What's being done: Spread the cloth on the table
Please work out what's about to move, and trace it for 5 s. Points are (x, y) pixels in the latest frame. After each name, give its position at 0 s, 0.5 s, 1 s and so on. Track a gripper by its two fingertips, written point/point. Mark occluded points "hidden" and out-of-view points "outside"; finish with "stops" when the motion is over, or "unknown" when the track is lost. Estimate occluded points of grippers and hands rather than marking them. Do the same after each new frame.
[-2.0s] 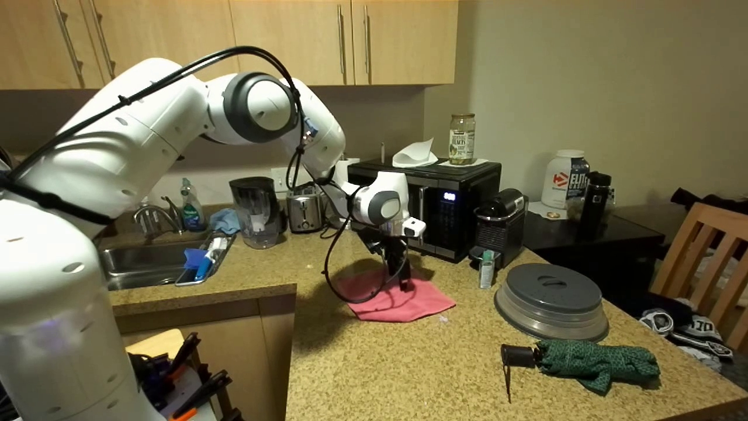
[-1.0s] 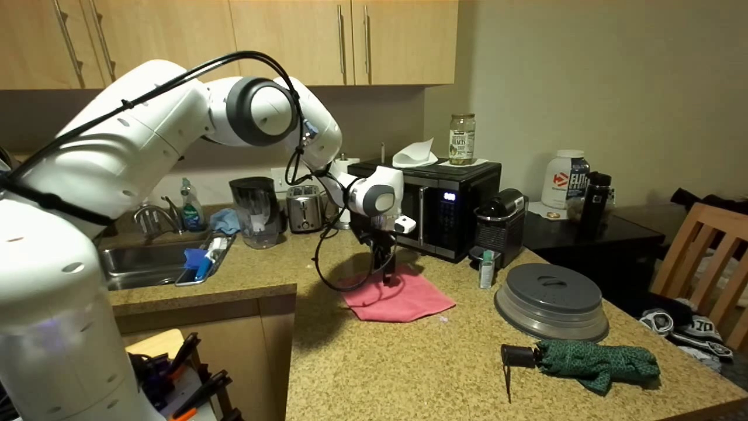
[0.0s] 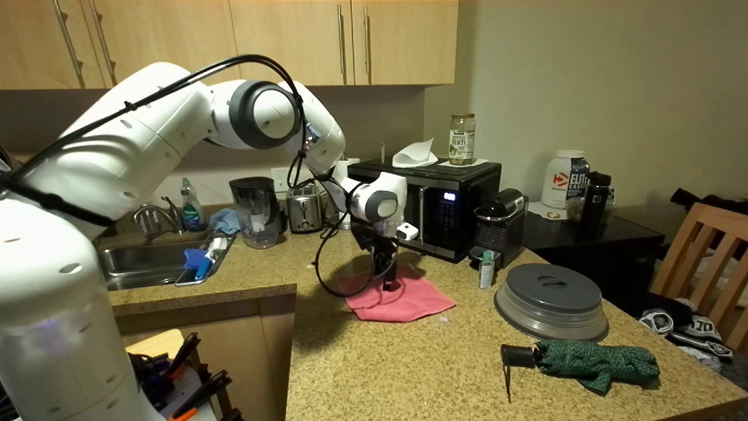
gripper: (386, 290)/(378, 277) (390, 284)/(381, 272) (395, 276)/(386, 264) (395, 273)/(386, 261) (371, 284)/(364, 271) (347, 292)/(343, 278) (329, 301)/(330, 284) (325, 309)/(331, 290) (327, 308)/(332, 289) (352, 308)/(358, 290) (384, 305)/(386, 290)

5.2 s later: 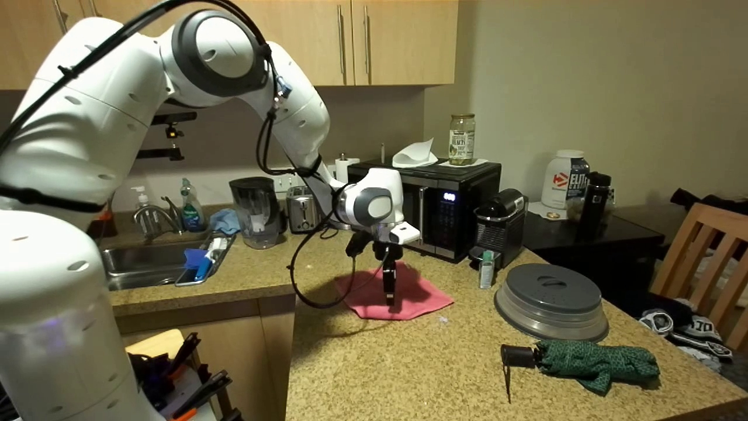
pink cloth: (393, 292) (393, 292) (393, 292) (391, 288) (387, 284) (384, 281) (378, 277) (376, 278) (373, 282) (365, 288) (363, 290)
gripper: (391, 304)/(392, 289) (404, 302)/(404, 287) (403, 308)/(404, 291) (404, 307)/(404, 290) (401, 299)/(398, 283) (401, 296)/(396, 281) (395, 290)/(389, 277) (395, 291)/(389, 278) (389, 296)/(384, 283) (376, 302)/(372, 289) (375, 286)/(372, 273)

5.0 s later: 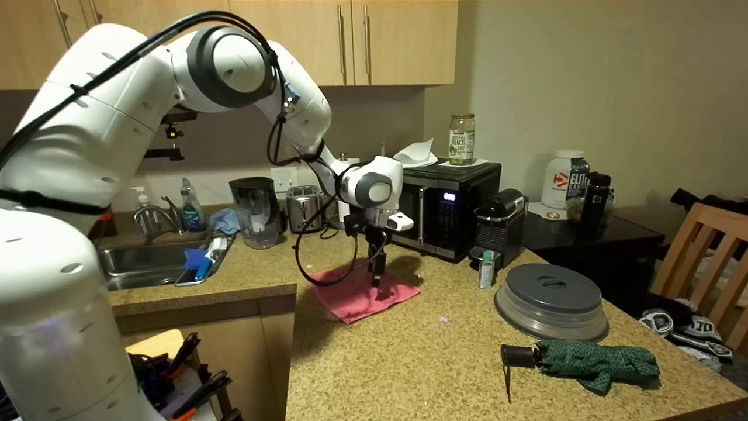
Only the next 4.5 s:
gripper: (375, 286)/(372, 273) (368, 279)/(365, 266) (359, 279)/(358, 265) (355, 278)/(355, 264) (356, 278)/(356, 262) (359, 274)/(362, 257) stops

